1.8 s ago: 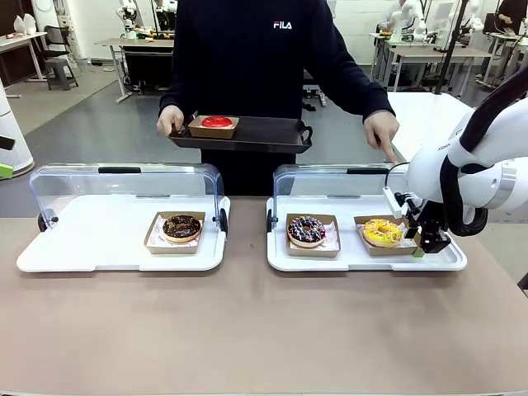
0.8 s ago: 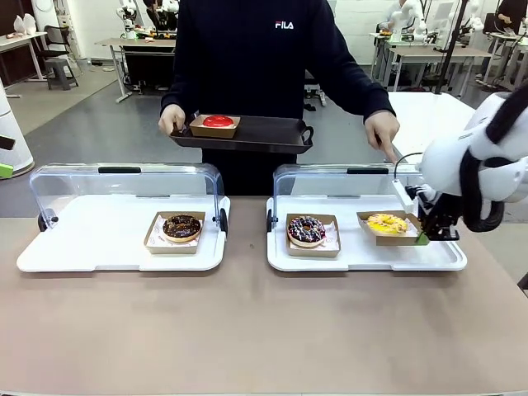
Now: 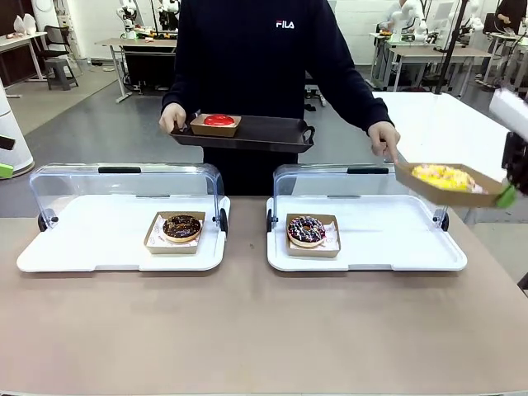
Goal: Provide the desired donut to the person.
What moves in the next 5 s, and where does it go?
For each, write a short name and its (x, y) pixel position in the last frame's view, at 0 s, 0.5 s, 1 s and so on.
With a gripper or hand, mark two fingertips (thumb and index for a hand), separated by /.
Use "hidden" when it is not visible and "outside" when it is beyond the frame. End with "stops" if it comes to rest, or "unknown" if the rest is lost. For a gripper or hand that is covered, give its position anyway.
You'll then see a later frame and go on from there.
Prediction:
yellow donut in cardboard box: (450, 184) (429, 154) (437, 151) (437, 152) (436, 153) (436, 153) (436, 153) (419, 150) (331, 133) (289, 128) (283, 133)
red donut in cardboard box: (216, 125) (217, 126) (217, 127) (214, 132) (210, 137) (209, 145) stops
black serving tray: (243, 134) (244, 135) (244, 135) (243, 141) (242, 146) (242, 155) stops
hand on the left: (182, 127)/(172, 133) (182, 129)/(172, 135) (182, 130)/(172, 135) (175, 133)/(169, 142) (167, 137)/(165, 149) (162, 143)/(164, 157) stops
hand on the right: (379, 154)/(395, 162) (336, 134)/(332, 144) (314, 126)/(315, 140) (320, 132)/(320, 145) (326, 138)/(325, 150) (329, 147)/(326, 158) (329, 147)/(326, 157) (329, 147)/(326, 157) (331, 146)/(327, 157) stops
robot's right gripper: (498, 206)/(498, 207) (472, 172)/(473, 172) (486, 170)/(486, 170) (485, 172)/(486, 173) (485, 172)/(486, 173) (485, 172)/(486, 173) (485, 172)/(486, 173) (483, 171)/(483, 172) (364, 144)/(364, 145) (309, 139)/(309, 139) (306, 147)/(306, 147)

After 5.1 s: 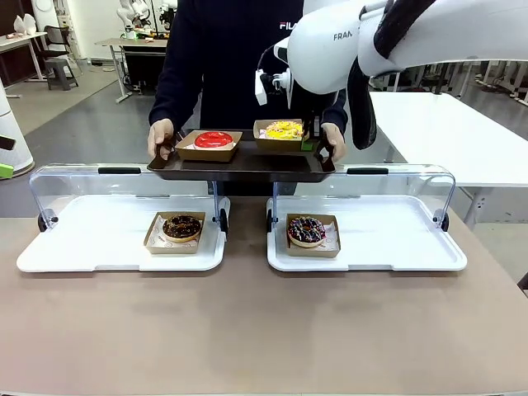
yellow donut in cardboard box: (282, 134) (283, 145) (284, 147) (284, 147) (282, 145) (280, 137) (291, 125) (332, 108) (368, 113) (404, 118) hidden
red donut in cardboard box: (210, 145) (210, 145) (210, 145) (209, 145) (208, 142) (209, 136) (229, 127) (287, 117) (352, 125) (418, 132) hidden
black serving tray: (243, 155) (243, 155) (243, 155) (242, 155) (241, 152) (242, 145) (262, 133) (312, 120) (365, 125) (418, 129) (440, 141)
hand on the left: (160, 142)/(165, 157) (160, 142)/(165, 157) (160, 142)/(165, 157) (160, 141)/(165, 156) (160, 138)/(165, 154) (164, 131)/(166, 147) (193, 125)/(192, 140) (266, 120)/(276, 140) (347, 128)/(354, 144) (429, 135)/(432, 147) (463, 147)/(462, 158)
hand on the right: (332, 144)/(327, 157) (332, 144)/(327, 157) (332, 144)/(327, 157) (332, 143)/(327, 156) (330, 141)/(326, 154) (327, 134)/(324, 148) (330, 121)/(330, 133) (349, 101)/(357, 107) (370, 104)/(377, 109) (392, 107)/(398, 110) outside
robot's right gripper: (306, 148)/(306, 149) (304, 151)/(305, 163) (305, 147)/(307, 162) (306, 137)/(311, 163) (305, 134)/(309, 161) (305, 134)/(309, 161) (305, 134)/(309, 161) (368, 95)/(377, 119) (457, 123)/(466, 149) (466, 129)/(469, 156) (468, 129)/(468, 154)

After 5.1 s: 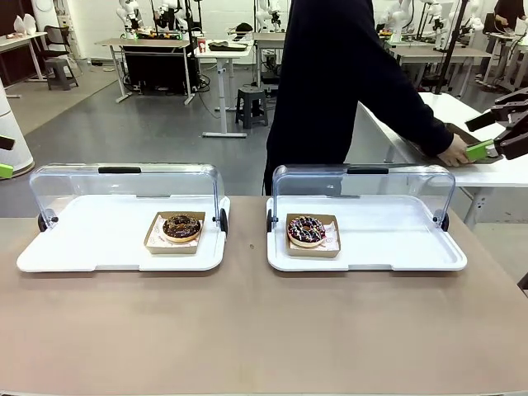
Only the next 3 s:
hand on the left: (467, 149)/(466, 161) (469, 157)/(474, 169) outside outside outside outside outside

